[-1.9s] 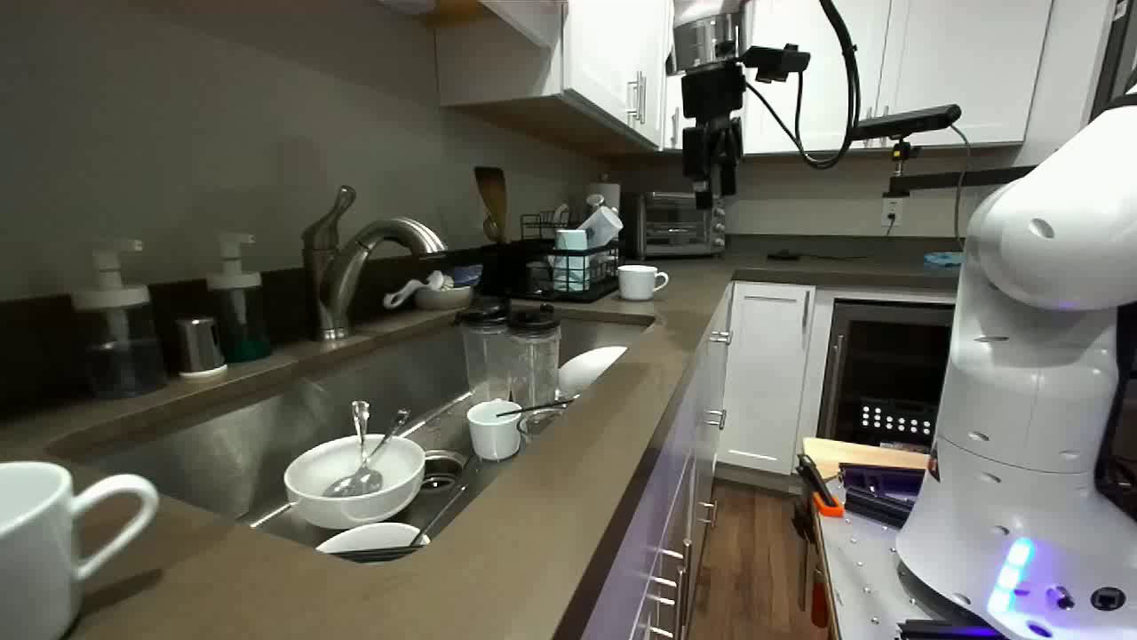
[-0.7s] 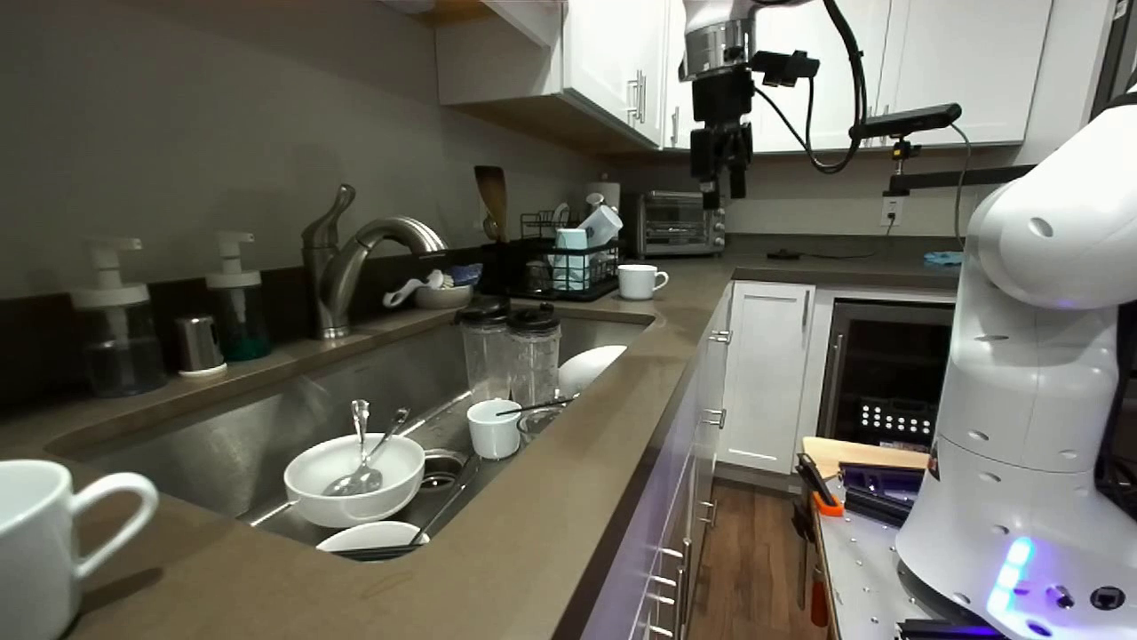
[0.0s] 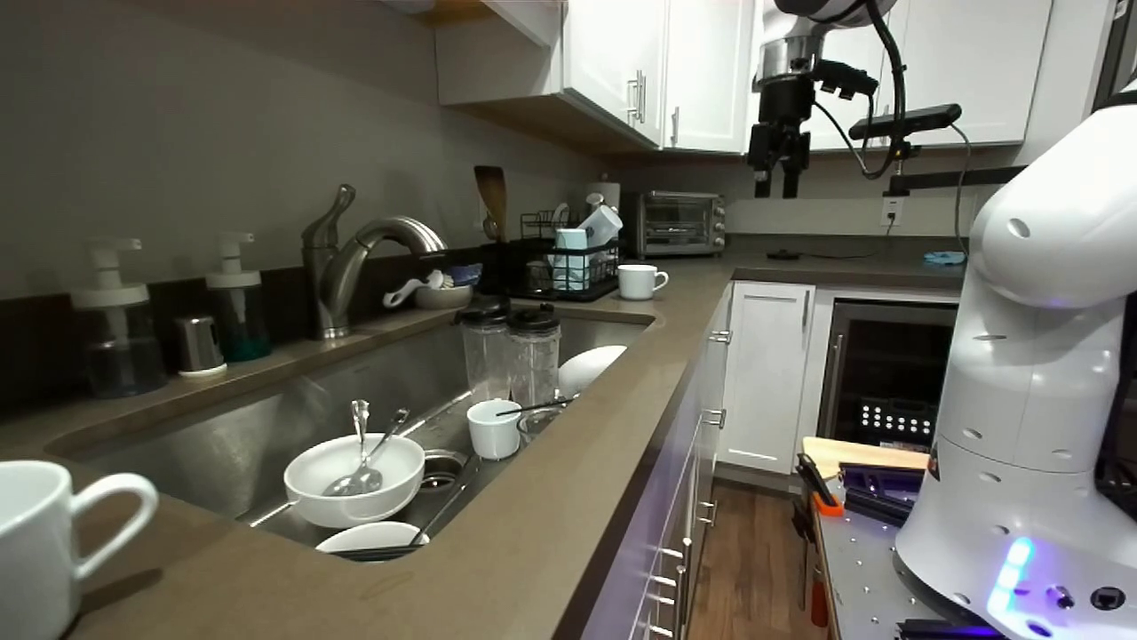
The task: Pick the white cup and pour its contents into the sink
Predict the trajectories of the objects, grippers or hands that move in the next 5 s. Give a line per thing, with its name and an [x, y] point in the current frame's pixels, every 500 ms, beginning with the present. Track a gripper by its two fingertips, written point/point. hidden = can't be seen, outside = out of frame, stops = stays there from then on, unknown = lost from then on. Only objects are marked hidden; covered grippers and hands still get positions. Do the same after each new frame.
gripper: [789, 199]/[762, 200] [783, 191]/[765, 189] [740, 198]/[723, 193] [720, 222]/[701, 220] [708, 235]/[689, 236] [707, 237]/[687, 237] [693, 247]/[675, 248] [686, 263]/[672, 267] [680, 276]/[670, 279] [670, 279]/[661, 284] [659, 281]/[651, 286]

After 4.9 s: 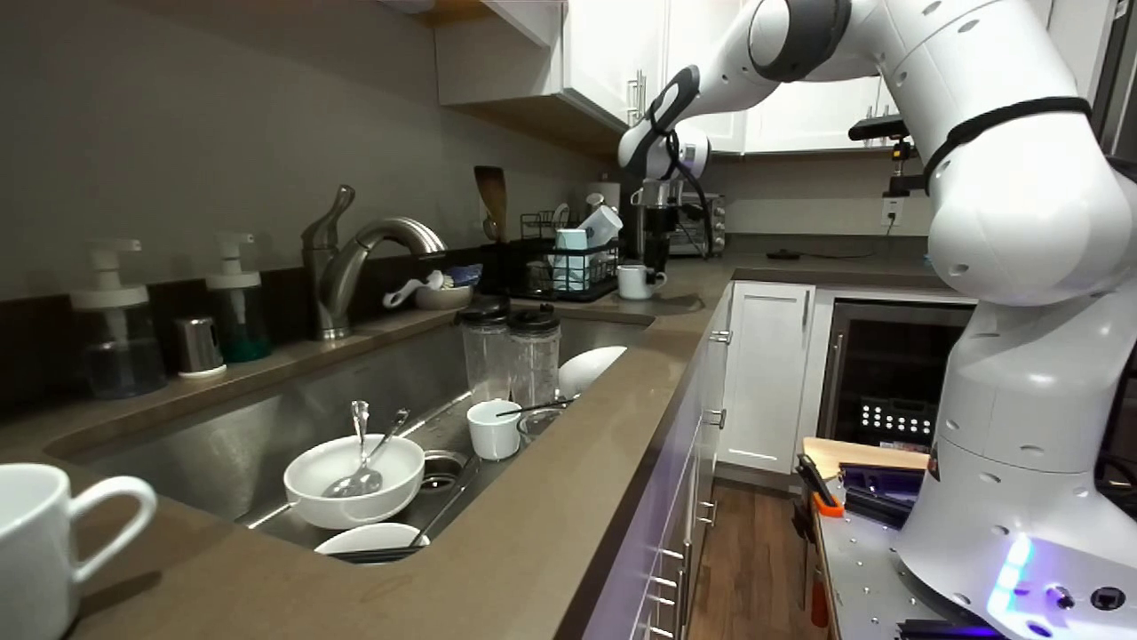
white cup: [638, 283] [637, 282] [637, 281] [636, 281] [635, 280] [634, 279] [638, 279] [646, 280] [655, 279] [661, 272] [654, 268]
gripper: [660, 280]/[651, 285] [661, 287]/[652, 291] [661, 294]/[656, 296] [660, 294]/[657, 295] [660, 286]/[654, 289] [657, 288]/[656, 289] [659, 288]/[658, 289] [673, 286]/[672, 287] [680, 286]/[679, 287] [686, 279]/[684, 280] [690, 273]/[689, 274]

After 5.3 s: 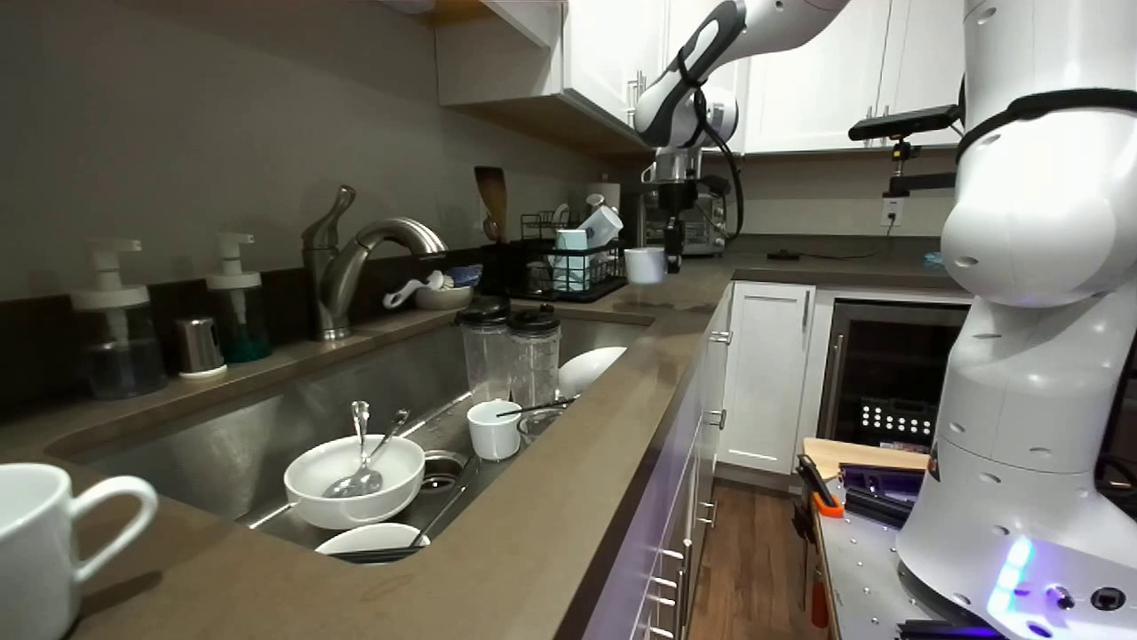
white cup: [648, 265] [632, 268] [608, 271] [583, 275] [560, 277] [552, 276] [543, 276] [539, 277] [537, 279] [534, 284] [531, 291]
gripper: [674, 273]/[673, 274] [659, 275]/[658, 276] [654, 274]/[653, 275] [623, 278]/[622, 279] [596, 281]/[594, 284] [588, 276]/[586, 280] [582, 271]/[580, 277] [574, 269]/[572, 276] [576, 265]/[575, 272] [570, 267]/[570, 274] [569, 276]/[570, 284]

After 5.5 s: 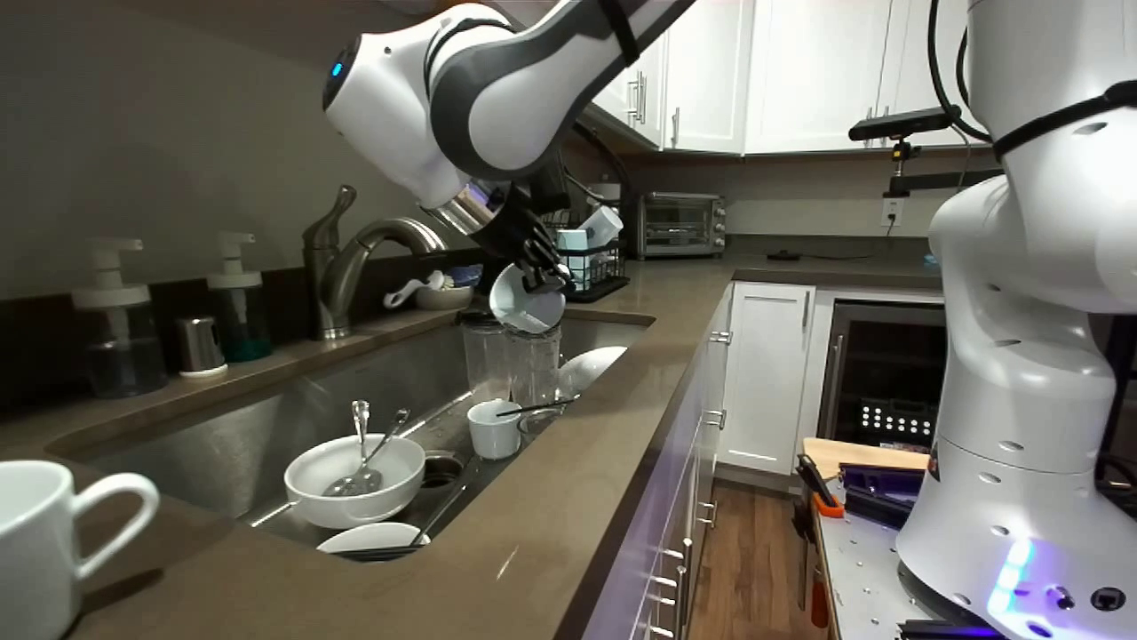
white cup: [528, 297] [528, 280] [537, 248] [549, 225] [549, 219] [541, 231] [520, 257] [479, 276] [425, 285] [368, 290] [309, 295]
gripper: [567, 280]/[569, 287] [566, 254]/[569, 262] [571, 214]/[576, 223] [579, 187]/[585, 196] [578, 181]/[584, 190] [573, 191]/[579, 200] [555, 230]/[560, 239] [525, 253]/[529, 263] [481, 268]/[483, 278] [440, 280]/[442, 289] [389, 291]/[392, 300]

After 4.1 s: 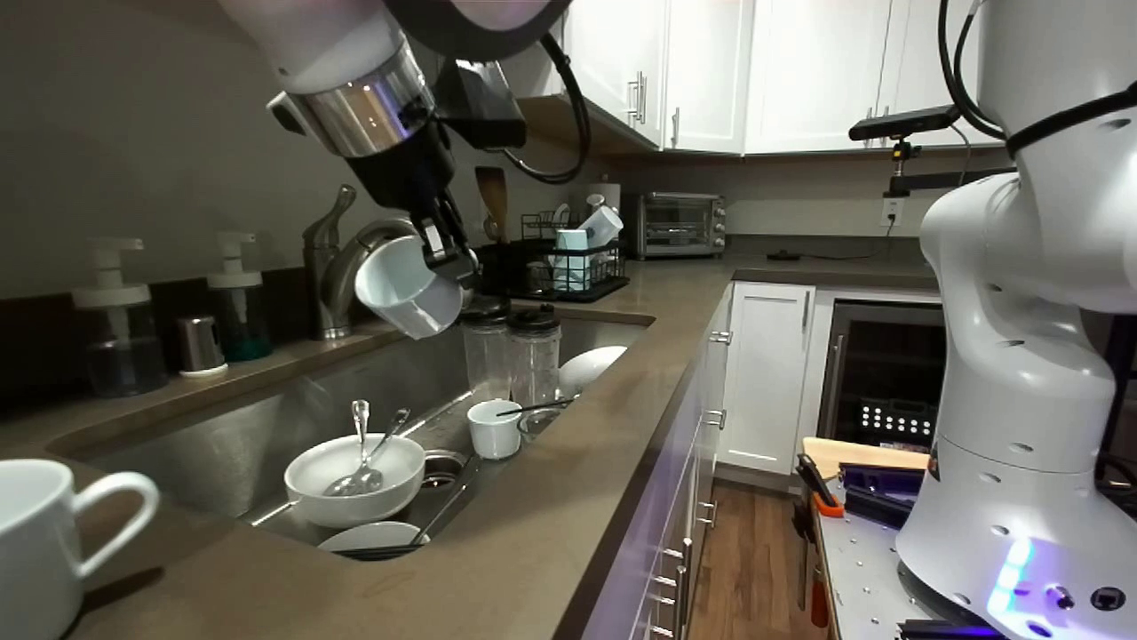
white cup: [410, 286] [352, 291] [304, 298] [290, 306] [290, 309] [285, 318] [215, 318] [119, 365] [52, 410] [20, 438] [6, 454]
gripper: [471, 272]/[473, 282] [427, 282]/[429, 291] [377, 297]/[380, 305] [373, 302]/[376, 311] [373, 302]/[376, 311] [371, 314]/[374, 323] [312, 314]/[316, 323] [218, 344]/[221, 353] [176, 406]/[180, 415] [142, 425]/[146, 435] [127, 452]/[131, 461]

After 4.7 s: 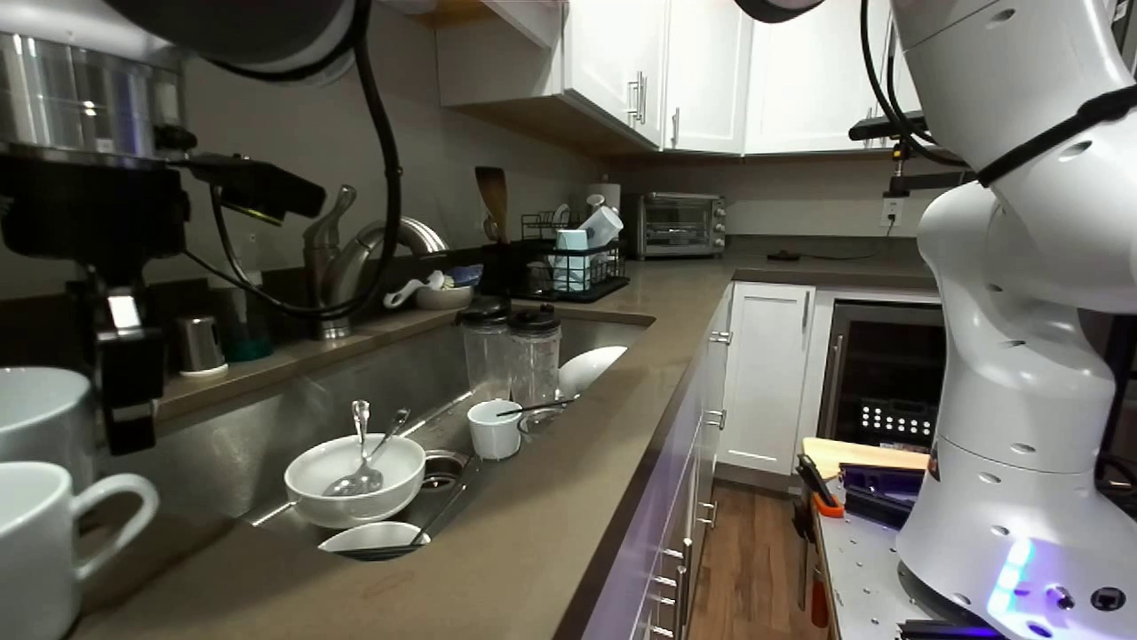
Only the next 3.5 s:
white cup: [7, 446] [4, 462] [2, 477] [0, 488] stops
gripper: [132, 437]/[136, 446] [119, 465]/[123, 474] [107, 479]/[110, 488] [110, 483]/[112, 492] [106, 469]/[111, 488] [109, 446]/[122, 484] [136, 408]/[146, 448] [231, 374]/[242, 413]

